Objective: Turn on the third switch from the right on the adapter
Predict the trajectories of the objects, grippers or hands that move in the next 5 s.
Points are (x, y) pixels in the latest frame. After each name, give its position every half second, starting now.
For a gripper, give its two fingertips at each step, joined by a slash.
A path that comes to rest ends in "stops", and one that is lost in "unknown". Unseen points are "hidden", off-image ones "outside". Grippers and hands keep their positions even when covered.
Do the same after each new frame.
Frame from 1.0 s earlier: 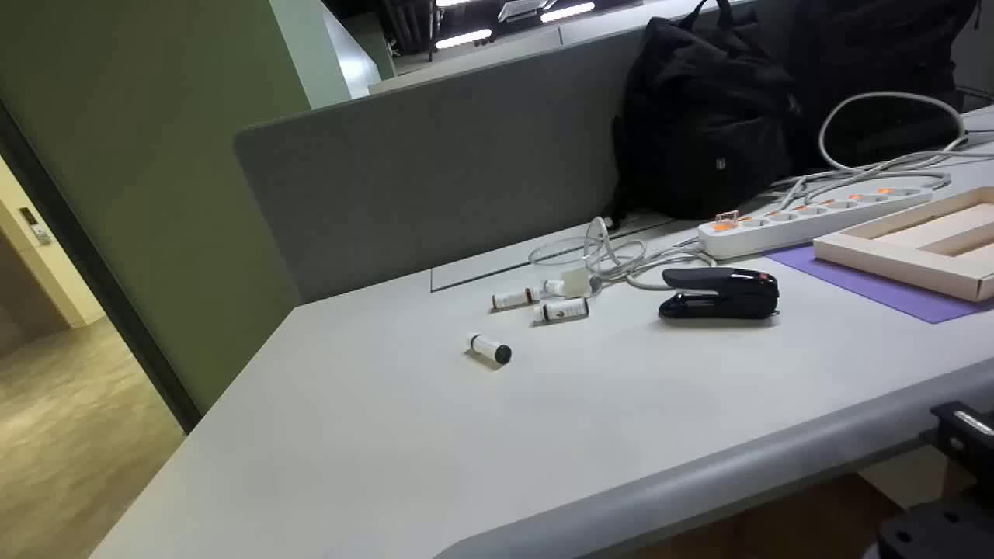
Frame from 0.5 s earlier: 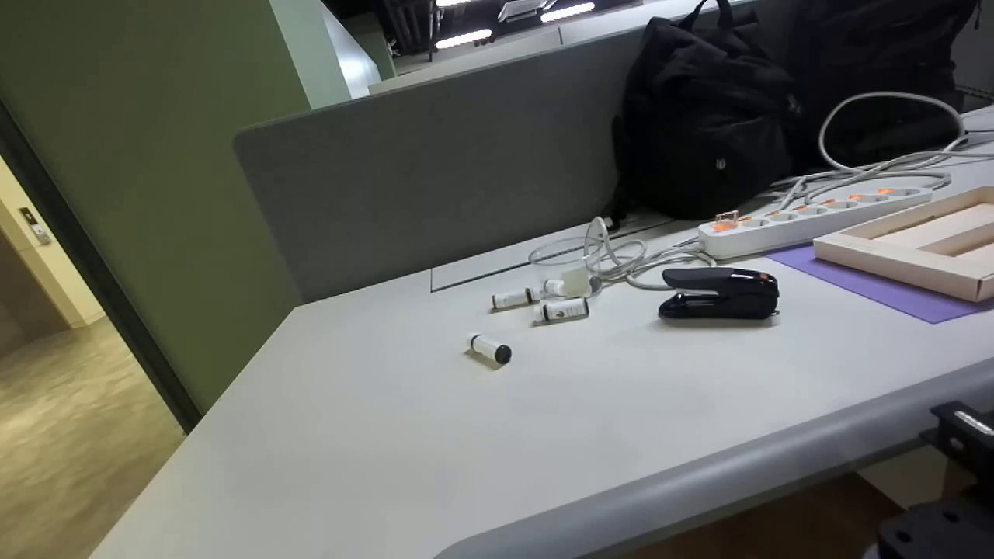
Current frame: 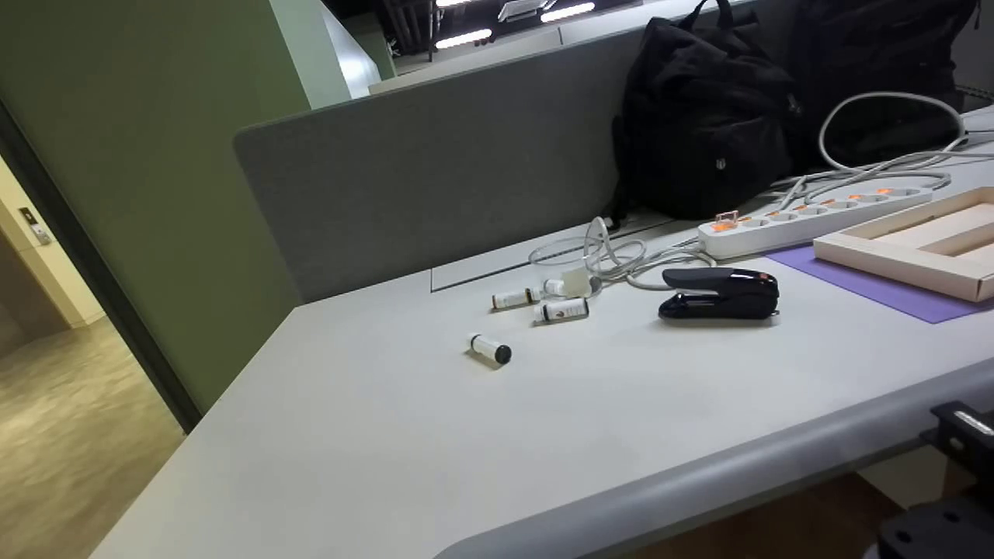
black robot gripper: outside outside (789, 43)/(780, 45) (819, 93)/(809, 93) (840, 118)/(834, 117) (836, 123)/(831, 122) (839, 153)/(835, 152) (842, 181)/(838, 179) (841, 197)/(837, 196) (838, 198)/(833, 197) (834, 193)/(830, 191)

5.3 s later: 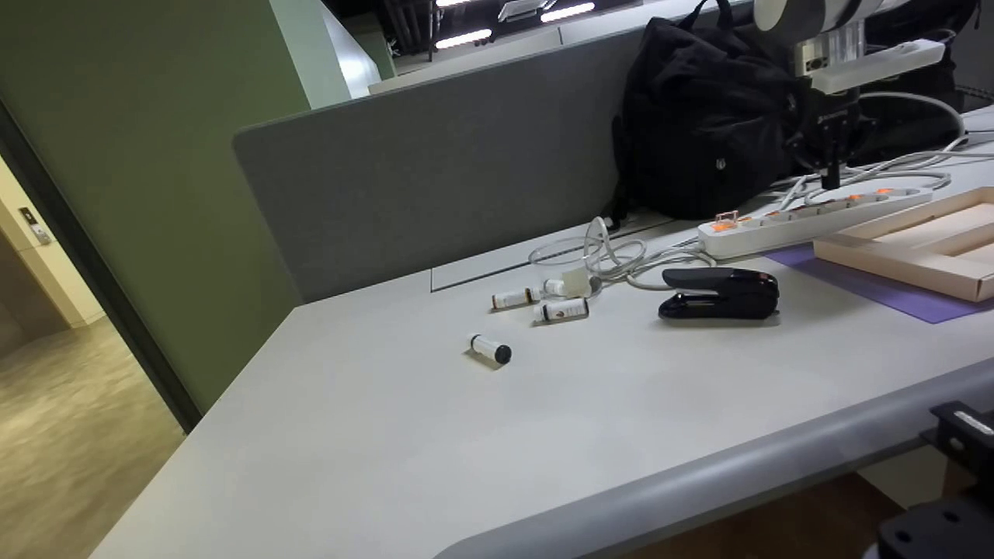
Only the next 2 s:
black robot gripper: (832, 189)/(828, 188) (837, 201)/(832, 200) (837, 202)/(832, 200) (831, 174)/(827, 172) (825, 141)/(820, 140)

